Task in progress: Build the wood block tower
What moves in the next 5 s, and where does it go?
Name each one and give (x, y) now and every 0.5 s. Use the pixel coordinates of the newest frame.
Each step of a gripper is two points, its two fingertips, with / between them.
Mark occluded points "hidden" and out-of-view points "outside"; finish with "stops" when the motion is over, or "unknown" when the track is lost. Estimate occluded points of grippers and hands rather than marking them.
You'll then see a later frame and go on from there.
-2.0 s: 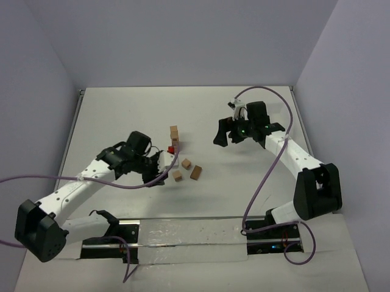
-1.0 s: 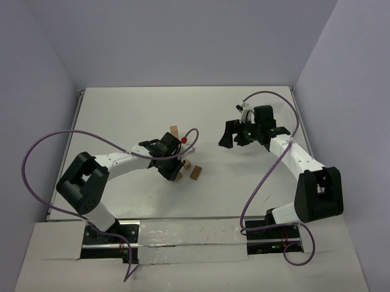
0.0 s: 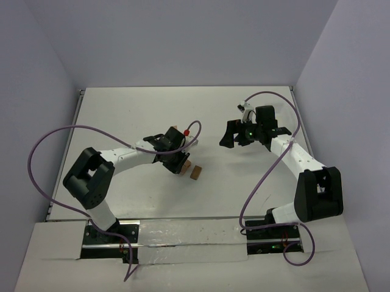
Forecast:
left gripper: (177, 174)/(190, 155) (180, 178)/(190, 161) (176, 180)/(188, 147) (183, 176)/(199, 147) (187, 175)/(202, 147) (188, 177)/(203, 148) (188, 177)/(203, 149) (187, 175)/(201, 154) (181, 166)/(194, 148) (171, 142)/(181, 130) (170, 131)/(182, 119)
right gripper: (219, 144)/(237, 144) (219, 144)/(237, 144) (219, 145)/(237, 144) (224, 142)/(242, 142) (228, 139)/(246, 140) stops

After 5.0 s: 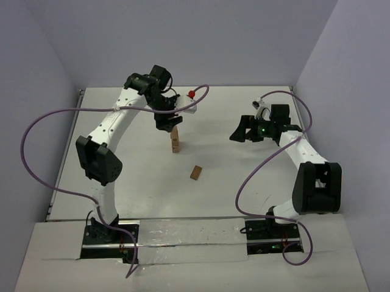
left gripper: (170, 131)/(182, 119) (171, 132)/(184, 119) (173, 133)/(186, 118) (174, 133)/(188, 118) (174, 134)/(188, 120) (173, 135)/(188, 121) (174, 135)/(190, 121) (174, 135)/(189, 121) (174, 135)/(189, 121) (174, 135)/(189, 121) (173, 137)/(191, 125)

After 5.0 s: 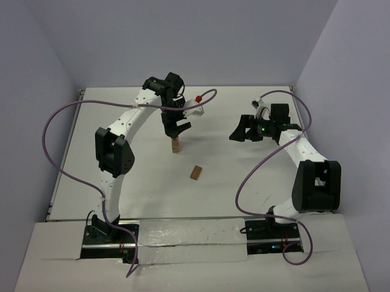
left gripper: (172, 137)/(191, 125) (175, 134)/(193, 121) (157, 113)/(161, 102) (144, 128)/(139, 111) (146, 129)/(139, 111) (147, 130)/(140, 112) (148, 131)/(139, 112) (147, 132)/(138, 113) (146, 134)/(136, 114) (145, 132)/(133, 113) (140, 129)/(126, 110)
right gripper: (229, 138)/(248, 139) (229, 138)/(248, 139) (221, 145)/(239, 144) (196, 183)/(207, 174) (195, 182)/(205, 171) (193, 180)/(203, 169) (193, 174)/(202, 162) (195, 163)/(202, 152) (197, 151)/(202, 141) (188, 128)/(191, 119) (178, 124)/(181, 114)

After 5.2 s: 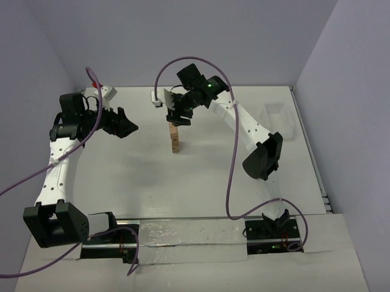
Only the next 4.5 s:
left gripper: (138, 128)/(123, 109) (138, 128)/(122, 109) (138, 128)/(122, 109) (138, 128)/(122, 109) (138, 128)/(122, 109) (138, 128)/(122, 109) (138, 128)/(122, 109) (135, 127)/(120, 107) (129, 124)/(116, 106) (126, 136)/(117, 118)
right gripper: (175, 125)/(178, 115) (172, 128)/(174, 119) (172, 129)/(174, 119) (172, 130)/(174, 119) (172, 131)/(174, 120) (172, 131)/(174, 120) (172, 133)/(174, 119) (180, 129)/(178, 116) (213, 123)/(201, 115) (242, 140)/(235, 132)

